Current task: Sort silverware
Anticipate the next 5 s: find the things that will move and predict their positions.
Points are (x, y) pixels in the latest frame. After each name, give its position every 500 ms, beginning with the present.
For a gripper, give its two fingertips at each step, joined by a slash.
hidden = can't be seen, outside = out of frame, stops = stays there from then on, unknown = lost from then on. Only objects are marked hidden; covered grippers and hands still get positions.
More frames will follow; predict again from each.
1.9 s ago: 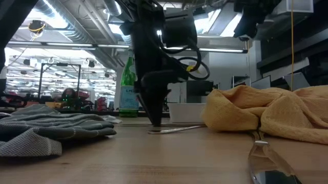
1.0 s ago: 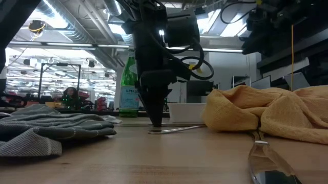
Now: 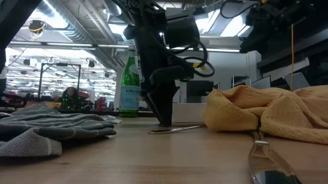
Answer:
robot's left gripper: (160, 129)/(163, 130) (158, 127)/(160, 128) (158, 127)/(159, 127) (159, 126)/(159, 126) (162, 114)/(164, 114) (159, 116)/(161, 117) (159, 120)/(161, 120) (159, 126)/(160, 127) (158, 127)/(158, 128) (155, 128)/(155, 128) (160, 124)/(161, 124)
robot's right gripper: (243, 45)/(242, 50) (243, 45)/(242, 49) (243, 45)/(242, 49) (242, 45)/(241, 49) (240, 43)/(239, 47) (242, 44)/(240, 49) (242, 61)/(241, 66) (243, 69)/(241, 73) (241, 70)/(239, 75) stops

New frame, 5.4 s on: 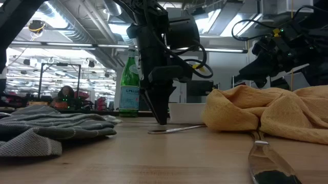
silver table knife: (159, 123) (159, 122) (158, 116) (156, 110) (156, 110) (156, 110) (157, 110) (157, 109) (159, 108) (161, 106) (162, 105)
robot's left gripper: (162, 123)/(163, 123) (164, 121)/(165, 121) (164, 117)/(166, 117) (162, 112)/(164, 111) (162, 112)/(164, 111) (162, 112)/(164, 111) (163, 112)/(165, 111) (164, 111)/(166, 111) (166, 111)/(168, 110) (171, 110)/(174, 109) (172, 109)/(175, 108)
robot's right gripper: (241, 70)/(239, 75) (240, 69)/(239, 74) (240, 69)/(239, 74) (240, 69)/(239, 74) (243, 65)/(241, 70) (239, 59)/(236, 64) (237, 68)/(234, 70) (217, 79)/(215, 79) (202, 96)/(199, 95) (192, 109)/(189, 106) (190, 113)/(187, 108)

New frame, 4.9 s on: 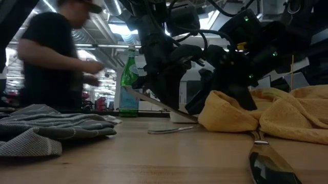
silver table knife: (162, 105) (168, 113) (176, 126) (179, 125) (180, 127) (180, 127) (180, 127) (171, 127) (162, 126) stops
silver utensil with curved handle: (175, 129) (179, 125) (181, 126) (184, 127) (187, 128) stops
shiny wide-bladed knife: (268, 157) (268, 157) (268, 157) (257, 158) (252, 158) stops
robot's left gripper: (172, 109)/(175, 108) (174, 109)/(177, 108) (184, 105)/(187, 104) (171, 110)/(174, 109) (175, 111)/(181, 108) (176, 122)/(189, 118) (176, 133)/(189, 130) (164, 133)/(170, 134) (155, 129)/(158, 129) (159, 128)/(165, 129) (159, 128)/(162, 128)
robot's right gripper: (188, 111)/(186, 107) (191, 114)/(189, 109) (191, 115)/(189, 109) (195, 119)/(191, 114) (200, 112)/(196, 108) (217, 100)/(212, 96) (220, 101)/(215, 98) (229, 108)/(223, 105) (223, 103)/(217, 100) (218, 98)/(212, 95) (223, 88)/(217, 85)

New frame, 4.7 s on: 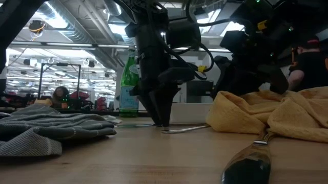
robot's left gripper: (159, 128)/(164, 129) (160, 128)/(161, 128) (157, 122)/(158, 122) (155, 107)/(155, 107) (140, 87)/(140, 87) (157, 105)/(161, 103) (160, 113)/(164, 113) (161, 121)/(164, 122) (157, 128)/(160, 130) (154, 132)/(155, 133) (141, 136)/(141, 137)
robot's right gripper: (218, 98)/(212, 95) (226, 64)/(222, 62) (235, 42)/(232, 41) (238, 32)/(237, 32) (253, 41)/(252, 43) (237, 46)/(237, 47) (223, 62)/(223, 63) (219, 64)/(219, 65) (217, 61)/(218, 62) stops

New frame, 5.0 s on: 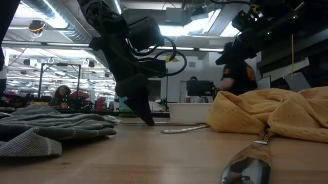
silver table knife: (156, 124) (155, 124) (154, 124) (153, 124) (150, 123) (148, 123) (149, 124) (151, 124) (159, 125) (170, 128) (170, 128)
robot's left gripper: (141, 136)/(141, 137) (141, 132)/(141, 133) (146, 129)/(148, 130) (148, 128)/(151, 129) (141, 132)/(142, 132) (135, 133)/(136, 133) (145, 129)/(146, 128) (151, 126)/(153, 125) (158, 123)/(161, 121) (163, 96)/(166, 93) (133, 47)/(135, 45)
robot's right gripper: (217, 61)/(217, 62) (217, 61)/(218, 62) (217, 61)/(218, 62) (217, 61)/(218, 62) (217, 61)/(218, 62) (217, 61)/(217, 62) (213, 80)/(212, 82) (200, 87)/(198, 89) (200, 88)/(199, 90) (191, 66)/(188, 68) (186, 58)/(181, 58)

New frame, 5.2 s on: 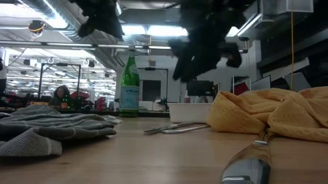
silver table knife: (170, 128) (170, 128) (170, 128) (170, 128) (168, 128) (165, 127) (158, 126) stops
robot's left gripper: (123, 38)/(124, 36) (108, 44)/(109, 42) (104, 51)/(105, 50) stops
robot's right gripper: (182, 77)/(175, 75) (185, 114)/(175, 112) (181, 125)/(170, 121) (182, 128)/(174, 125) (185, 130)/(182, 129) (183, 124)/(180, 124) (165, 104)/(163, 103) (165, 114)/(161, 114) (166, 118)/(158, 116) (168, 129)/(162, 127) (175, 132)/(168, 130)

